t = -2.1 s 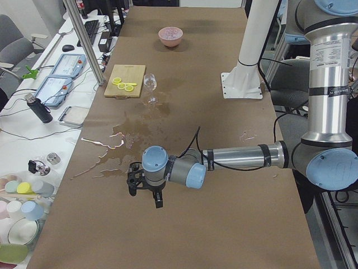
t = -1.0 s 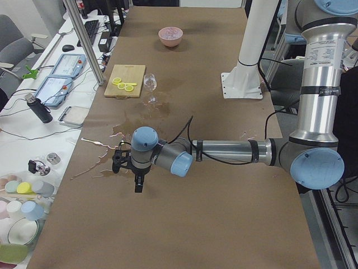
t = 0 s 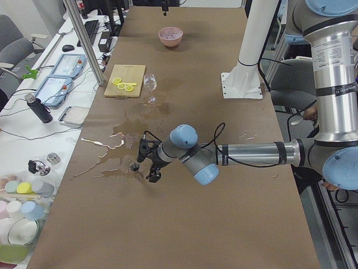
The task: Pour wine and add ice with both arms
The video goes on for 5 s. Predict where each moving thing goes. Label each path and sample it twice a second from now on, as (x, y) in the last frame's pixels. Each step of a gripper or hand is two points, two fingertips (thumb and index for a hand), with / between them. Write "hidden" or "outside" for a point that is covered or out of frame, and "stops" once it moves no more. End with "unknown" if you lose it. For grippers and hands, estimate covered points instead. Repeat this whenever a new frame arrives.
clear ice cube: (170, 37) (170, 37) (170, 37) (170, 37) (170, 37) (170, 37) (170, 36) (168, 33) (166, 30) (164, 26) (162, 23)
human hand on the right: (325, 182)/(323, 186) (325, 181)/(323, 186) (325, 181)/(323, 186) outside outside outside (323, 170)/(320, 175) (326, 196)/(322, 202) (328, 223)/(324, 230) (331, 245)/(326, 253) outside
robot's left gripper: (148, 178)/(150, 159) (139, 174)/(140, 156) (140, 173)/(141, 156) (142, 177)/(144, 161) (144, 177)/(145, 162) (145, 178)/(147, 163) (144, 181)/(146, 166) (137, 179)/(139, 164) (134, 179)/(135, 165) stops
robot's right gripper: (166, 17)/(168, 12) (165, 26)/(166, 22) (166, 34)/(167, 30) (168, 39)/(169, 35) (171, 40)/(171, 36) (171, 39)/(172, 37) (171, 40)/(171, 38) (171, 40)/(171, 38) (167, 33)/(167, 32) (164, 27)/(164, 26) (161, 22)/(162, 21)

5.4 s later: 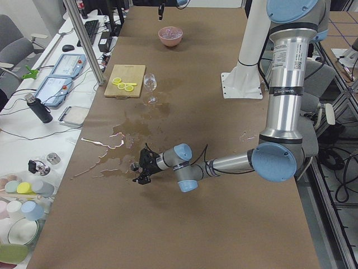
steel jigger: (136, 171) (133, 170) (130, 168) (127, 157) (126, 143) (128, 126) (130, 109) (136, 99) (143, 90) (149, 80) (149, 79)
clear ice cube: (160, 20) (157, 19) (155, 18) (153, 15) (152, 14) (151, 14) (149, 13) (149, 18) (148, 23) (147, 28) (149, 33)
robot's left gripper: (134, 181)/(135, 168) (133, 177)/(134, 171) (131, 173)/(131, 169) (127, 163)/(128, 160) (121, 153)/(122, 149) (122, 137)/(123, 134) (126, 115)/(127, 112) (133, 95)/(134, 93) (144, 88)/(145, 87) (146, 84)/(147, 83) (146, 82)/(147, 82)
robot's right gripper: (161, 21)/(161, 20) (159, 21)/(159, 20) (156, 19)/(156, 18) (153, 17)/(154, 15) (152, 16)/(152, 15) (152, 16)/(152, 14) (150, 14)/(150, 13) (148, 18)/(148, 17) (147, 26)/(148, 24) (147, 30)/(147, 28) (148, 32)/(149, 31)

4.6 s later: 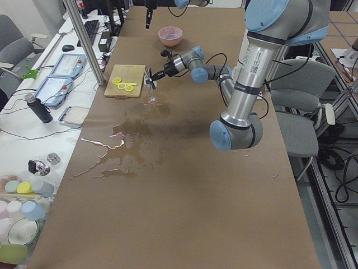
clear ice cube: (147, 29) (149, 34) (151, 39) (152, 44) (152, 48) (152, 52) stops
robot's right gripper: (147, 30)/(147, 28) (149, 33)/(149, 32) (152, 40)/(152, 38) (153, 44)/(154, 42) (151, 50)/(151, 48) (152, 53)/(153, 51) stops

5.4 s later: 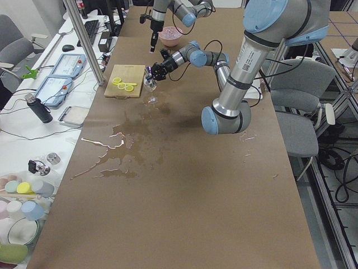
steel jigger: (150, 75) (148, 75) (146, 74) (133, 93) (117, 117) (107, 139) (112, 155) (118, 171) (121, 174) (124, 175) (127, 174)
clear ice cube: (152, 53) (152, 53) (152, 53) (150, 55) (148, 59) (148, 63) (149, 70) (151, 77) (151, 81) (150, 84) (150, 86)
robot's left gripper: (146, 80)/(148, 82) (146, 75)/(148, 77) (142, 77)/(144, 78) (132, 91)/(134, 91) (113, 116)/(115, 114) (102, 149)/(104, 146) (112, 169)/(114, 165) (120, 179)/(121, 175) (123, 182)/(123, 178) (124, 179)/(124, 175) (127, 180)/(128, 176)
robot's right gripper: (152, 53)/(153, 52) (153, 54)/(153, 52) (153, 53)/(153, 52) (151, 53)/(152, 52) (148, 56)/(149, 54) (148, 65)/(149, 64) (152, 77)/(153, 75) (152, 79)/(153, 77) (150, 77)/(150, 75) (147, 78)/(148, 76) (143, 74)/(146, 68)

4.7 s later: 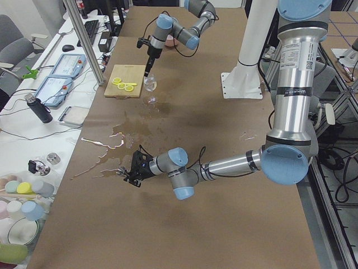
steel jigger: (125, 175) (128, 173) (127, 170) (129, 169) (130, 169) (132, 171) (134, 172) (136, 172) (139, 172) (142, 172) (143, 172)
robot's left gripper: (125, 180)/(126, 176) (129, 179)/(129, 175) (127, 176)/(128, 172) (124, 174)/(125, 170) (130, 175)/(130, 171) (130, 177)/(131, 173) (130, 178)/(131, 174) (134, 177)/(134, 174) (135, 177)/(135, 173) (136, 177)/(136, 172) (137, 180)/(138, 168)
robot's right gripper: (146, 77)/(147, 74) (140, 68)/(143, 63) (135, 47)/(136, 42) (132, 27)/(134, 22) (135, 15)/(136, 10) (143, 4)/outside outside outside outside stops

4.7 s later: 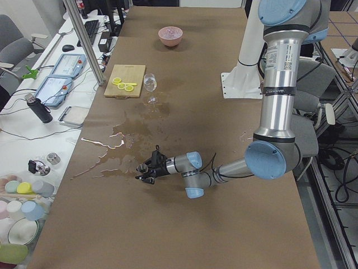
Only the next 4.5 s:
robot's left gripper: (136, 178)/(137, 171) (138, 182)/(140, 167) (144, 181)/(146, 165) (150, 178)/(152, 162) (150, 176)/(153, 160) (142, 174)/(146, 158) (128, 174)/(133, 157) (132, 185)/(137, 168) (133, 196)/(139, 176) (133, 192)/(139, 173)
robot's right gripper: outside outside (163, 1)/outside (164, 8)/(166, 4) (168, 15)/(169, 11) (167, 16)/(168, 11) (165, 15)/(166, 11) (164, 12)/(165, 8) stops

